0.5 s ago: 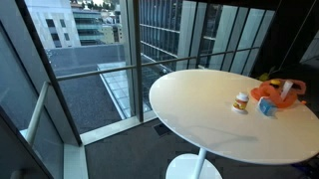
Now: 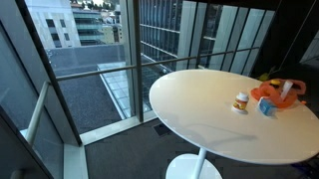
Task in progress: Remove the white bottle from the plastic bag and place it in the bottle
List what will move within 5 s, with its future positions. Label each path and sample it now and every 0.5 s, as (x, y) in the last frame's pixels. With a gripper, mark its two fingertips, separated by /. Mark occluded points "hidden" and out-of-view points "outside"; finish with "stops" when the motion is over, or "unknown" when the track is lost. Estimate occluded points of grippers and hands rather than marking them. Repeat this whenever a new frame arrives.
black robot gripper: outside outside outside (275, 41)/(300, 39) (273, 50)/(299, 50) (273, 55)/(299, 56) (273, 61)/(299, 63) (272, 67)/(299, 69) (271, 73)/(298, 75) (272, 76)/(298, 79) (276, 78)/(300, 81)

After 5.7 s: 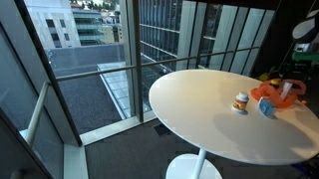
white bottle with dark label: (286, 92) (286, 92) (287, 92) (287, 89) (286, 81) (280, 78) (272, 89) (268, 100) (266, 104) stops
black robot gripper: (280, 79)/(302, 82) (281, 81)/(301, 84) (284, 84)/(298, 87) (285, 79)/(296, 82) (284, 72)/(296, 74) (280, 68)/(292, 71) (272, 78)/(285, 81) (267, 89)/(279, 92) (263, 95)/(279, 97) (269, 90)/(289, 92) outside

